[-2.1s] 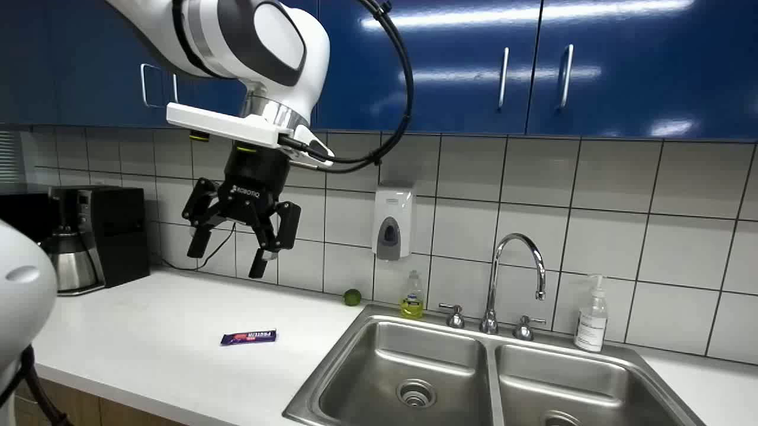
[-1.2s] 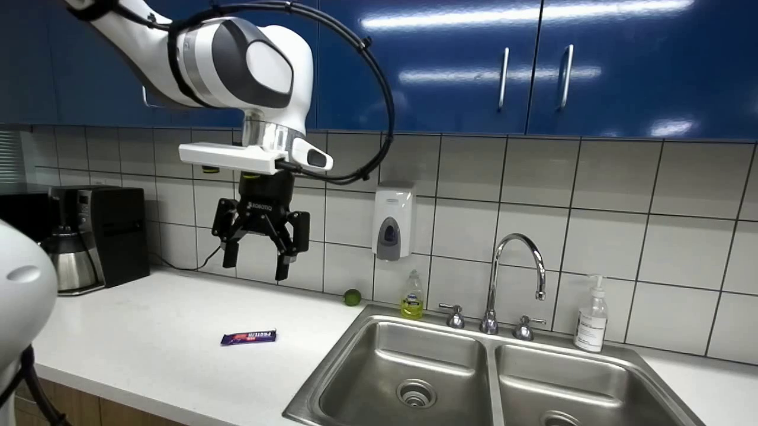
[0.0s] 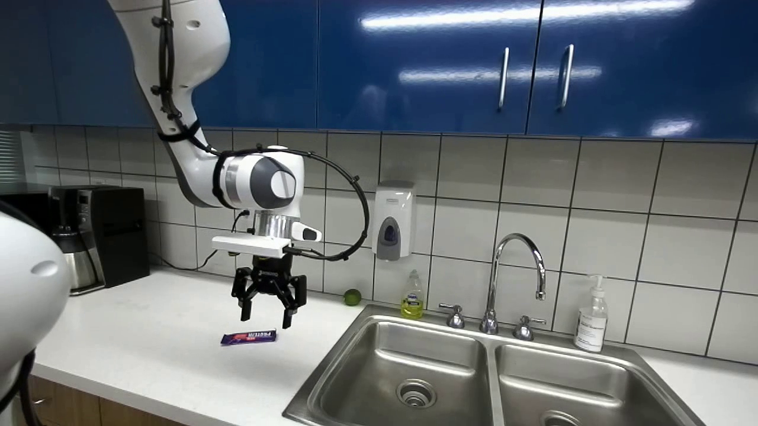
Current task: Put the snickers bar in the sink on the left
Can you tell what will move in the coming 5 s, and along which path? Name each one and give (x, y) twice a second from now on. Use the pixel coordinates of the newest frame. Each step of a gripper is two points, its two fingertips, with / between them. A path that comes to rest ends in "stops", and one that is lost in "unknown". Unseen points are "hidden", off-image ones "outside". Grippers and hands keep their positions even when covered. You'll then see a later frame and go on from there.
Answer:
gripper: (287, 327)/(247, 321) (277, 334)/(239, 329) (270, 339)/(232, 336) (268, 339)/(230, 336) (274, 335)/(237, 333) (279, 333)/(242, 333) (274, 332)/(238, 333) stops

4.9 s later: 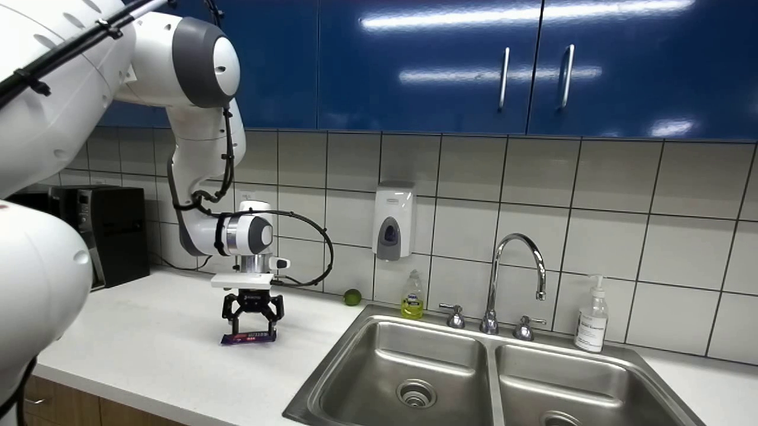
gripper: (270, 335)/(237, 335) (269, 332)/(239, 328) (266, 331)/(240, 324) (267, 329)/(244, 320) (263, 333)/(243, 323) (264, 336)/(248, 324) (265, 339)/(251, 326) stops

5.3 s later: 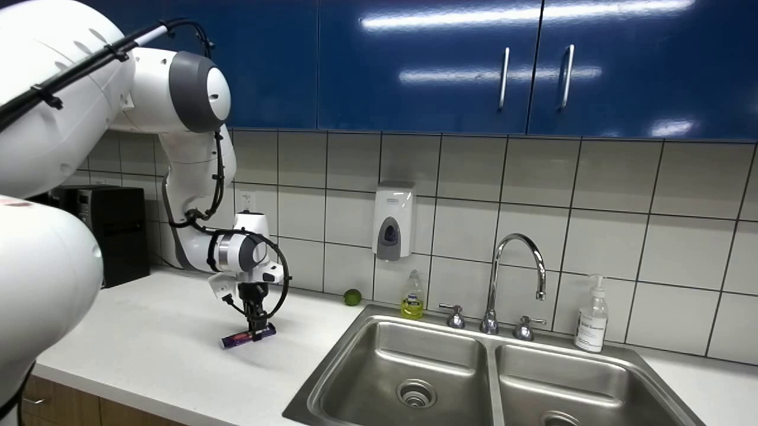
purple wrapped snack bar: (249, 336) (249, 336) (250, 323) (250, 319) (264, 320) (286, 327) (308, 332) (326, 337) (343, 342) (356, 351) (367, 364)
gripper: (258, 340)/(253, 333) (258, 339)/(253, 333) (259, 326)/(254, 321) (257, 322)/(253, 317) (273, 325)/(268, 319) (295, 332)/(291, 325) (318, 337)/(313, 329) (338, 344)/(329, 336) (353, 347)/(342, 341) (370, 351)/(359, 345) (382, 365)/(371, 359)

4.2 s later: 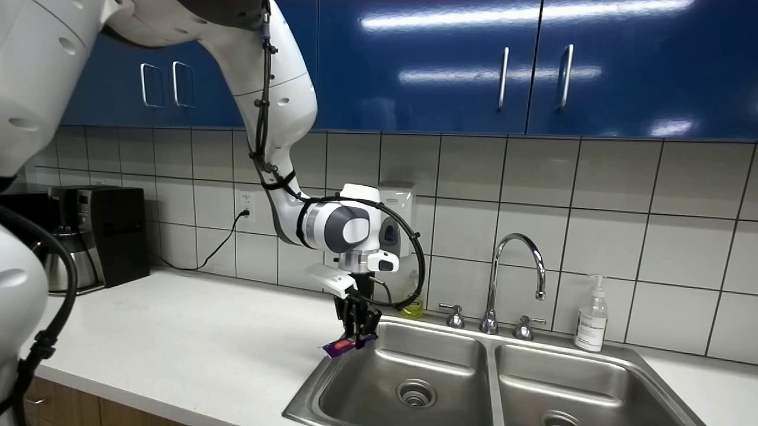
purple wrapped snack bar: (349, 343) (360, 356) (372, 369) (379, 382) (378, 394) (377, 407) stops
gripper: (360, 348)/(349, 341) (375, 356)/(364, 350) (386, 370)/(375, 365) (389, 386)/(378, 381) (389, 404)/(378, 398) (387, 413)/(376, 408) (390, 415)/(374, 407) (395, 393)/(369, 381) (391, 370)/(365, 358) (371, 347)/(344, 334) (326, 338)/(295, 328)

